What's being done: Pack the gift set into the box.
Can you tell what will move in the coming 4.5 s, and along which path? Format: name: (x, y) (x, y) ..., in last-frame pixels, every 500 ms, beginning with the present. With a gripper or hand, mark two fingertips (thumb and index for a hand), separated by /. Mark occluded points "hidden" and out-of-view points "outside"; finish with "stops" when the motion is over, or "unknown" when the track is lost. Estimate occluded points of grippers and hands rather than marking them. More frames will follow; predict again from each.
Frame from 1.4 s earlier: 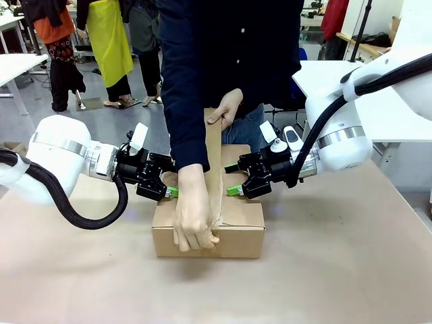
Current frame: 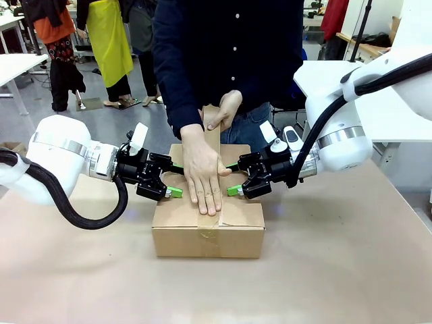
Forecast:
brown packing tape strip: (211, 182) (211, 184) (210, 189) (210, 192) (210, 195) stops
hand on the left: (230, 171)/(219, 209) (232, 159)/(218, 192) (232, 128)/(219, 163) (229, 136)/(217, 163) (226, 143)/(216, 164) outside outside outside outside outside
hand on the right: (209, 128)/(217, 133) (211, 134)/(219, 136) (215, 133)/(221, 136) (226, 134)/(228, 131) (237, 135)/(235, 127) outside outside outside outside (267, 154)/(271, 161)
robot's left gripper: (182, 195)/(186, 172) (182, 195)/(186, 172) (182, 195)/(186, 172) (182, 195)/(186, 172) (182, 195)/(186, 172) (182, 195)/(186, 172) (182, 195)/(186, 172) (179, 187)/(183, 165) (101, 168)/(111, 153) (62, 180)/(75, 167)
robot's right gripper: (225, 172)/(227, 191) (225, 172)/(227, 191) (225, 172)/(227, 192) (225, 172)/(227, 191) (225, 172)/(227, 191) (225, 172)/(227, 191) (225, 172)/(227, 191) (233, 165)/(234, 182) (320, 149)/(329, 148) (349, 163)/(359, 160)

